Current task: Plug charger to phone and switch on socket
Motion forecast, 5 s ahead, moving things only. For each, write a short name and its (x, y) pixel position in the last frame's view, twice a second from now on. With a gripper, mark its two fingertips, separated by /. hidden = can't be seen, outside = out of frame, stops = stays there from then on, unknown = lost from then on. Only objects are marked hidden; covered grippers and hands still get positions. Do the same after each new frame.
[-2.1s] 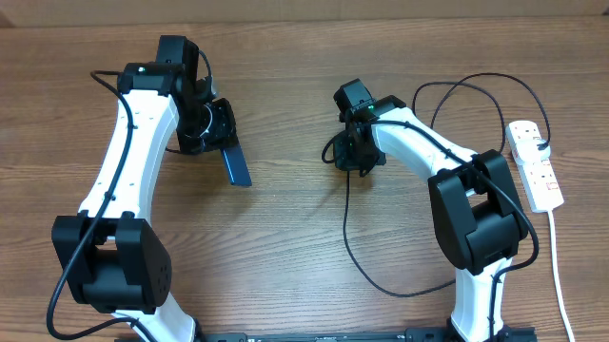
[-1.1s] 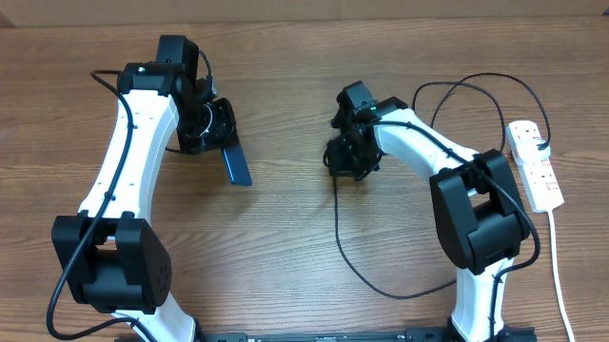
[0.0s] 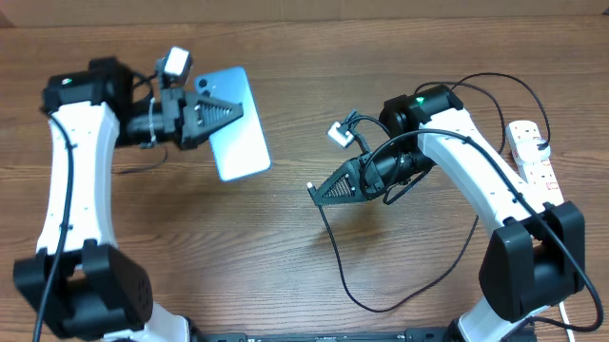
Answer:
blue smartphone: (233, 123) (244, 134) (253, 138) (255, 139) (256, 135) (267, 138) (269, 136) (267, 132) stops
black charging cable: (477, 219) (470, 217) (466, 212) (467, 205) (466, 212) (458, 224) (448, 232) stops
robot's left gripper: (243, 112)/(243, 112) (252, 120)/(252, 120) (267, 126)/(267, 126) (267, 126)/(267, 126) (267, 122)/(267, 122) (284, 129)/(284, 128) (282, 125)/(282, 125) (280, 121)/(280, 121) stops
robot's right gripper: (317, 201)/(317, 201) (308, 211)/(308, 211) (317, 222)/(317, 222) (322, 200)/(322, 200) (327, 215)/(327, 215) (299, 223)/(299, 223) (283, 215)/(283, 215) (282, 208)/(282, 208) (281, 207)/(281, 207) (281, 207)/(281, 207) (284, 202)/(284, 202)

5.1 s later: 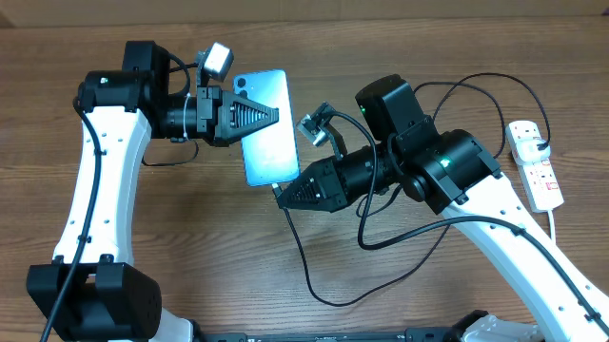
blue smartphone: (266, 127) (262, 123) (258, 121) (256, 120) (256, 118) (250, 117) (240, 116) (237, 120) stops
black charging cable: (448, 228) (447, 226) (434, 237) (429, 239) (441, 232) (455, 229) (464, 221) (479, 180) (484, 163) stops
robot's left gripper: (279, 118)/(279, 117) (276, 114)/(276, 114) (273, 112)/(272, 112) (270, 111)/(270, 111) (268, 109)/(268, 109) (264, 106)/(264, 106) (249, 107)/(249, 107) (245, 111)/(245, 111) stops
robot's right gripper: (283, 201)/(283, 201) (279, 194)/(279, 194) (271, 191)/(271, 191) (267, 188)/(267, 188) (278, 176)/(278, 176) (283, 174)/(283, 174) (330, 185)/(330, 185) (368, 195)/(368, 195) (389, 210)/(389, 210) (388, 219)/(388, 219) (390, 216)/(390, 216)

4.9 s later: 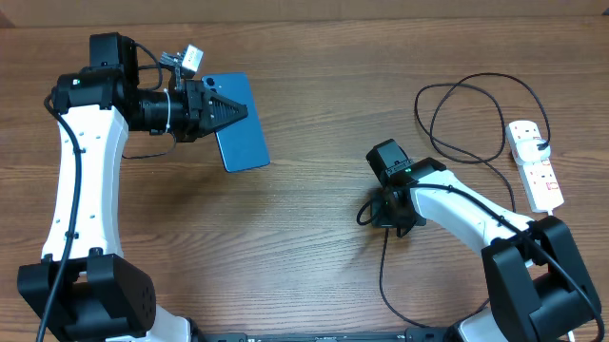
blue smartphone: (236, 122) (236, 122) (238, 122) (238, 122) (238, 122) (238, 122) (242, 101) (266, 97) (285, 104) (295, 108) (299, 109)
black charging cable: (484, 162) (484, 162) (484, 162) (484, 162) (484, 162) (484, 162) (447, 185) (433, 188) (431, 187) stops
robot's left gripper: (244, 112)/(244, 112) (245, 113)/(246, 113) (245, 112)/(245, 112) (245, 112)/(245, 112) (245, 112)/(245, 112) (245, 112)/(245, 112) (251, 88)/(251, 88) (283, 91)/(283, 91) (299, 97)/(299, 97) (308, 102)/(308, 102) (310, 103)/(310, 103)
robot's right gripper: (390, 220)/(390, 220) (388, 216)/(399, 216) (383, 218)/(393, 219) (384, 214)/(394, 215) (384, 215)/(391, 216) (387, 213)/(387, 213) (335, 189)/(335, 189) (313, 201)/(313, 201) (308, 191)/(308, 191) stops

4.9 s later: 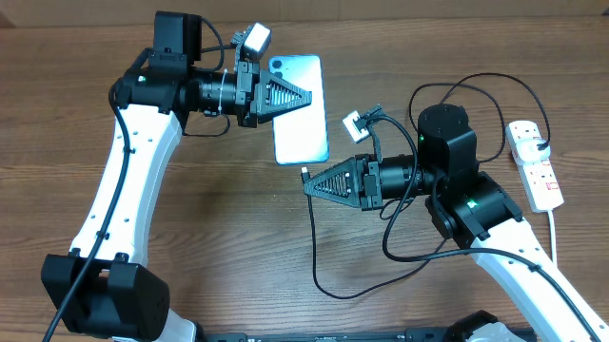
robot's right gripper: (308, 187)/(308, 187) (308, 185)/(308, 185) (307, 184)/(307, 184) (307, 182)/(307, 182) (307, 181)/(307, 181) (307, 179)/(307, 179) (307, 178)/(307, 178) (306, 175)/(306, 175) stops

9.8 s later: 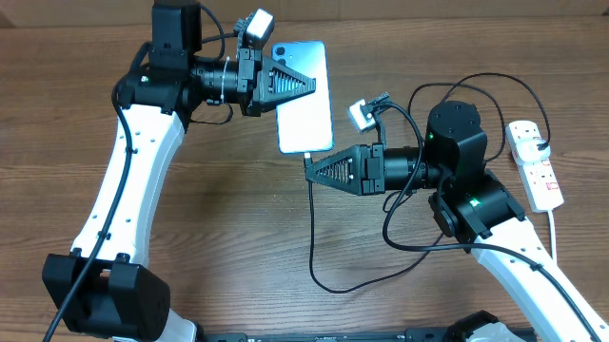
blue smartphone: (303, 97) (303, 97) (302, 96) (302, 102) (304, 109) (306, 111) (305, 109) (304, 109) (304, 112) stops
robot's left gripper: (315, 92)/(315, 92) (315, 92)/(315, 92) (315, 92)/(315, 92) (316, 98)/(316, 98) (326, 110)/(326, 110) (316, 103)/(316, 103) (316, 103)/(316, 103) (316, 103)/(316, 103) (316, 108)/(316, 108) stops
robot's right gripper: (309, 173)/(309, 173) (309, 171)/(309, 171) (309, 167)/(309, 167) (306, 170)/(306, 170) (303, 161)/(309, 165) (307, 186)/(309, 186) (308, 185)/(308, 184) (307, 183)/(307, 183) (308, 185)/(308, 185) (307, 182)/(307, 182) (305, 180)/(305, 180)

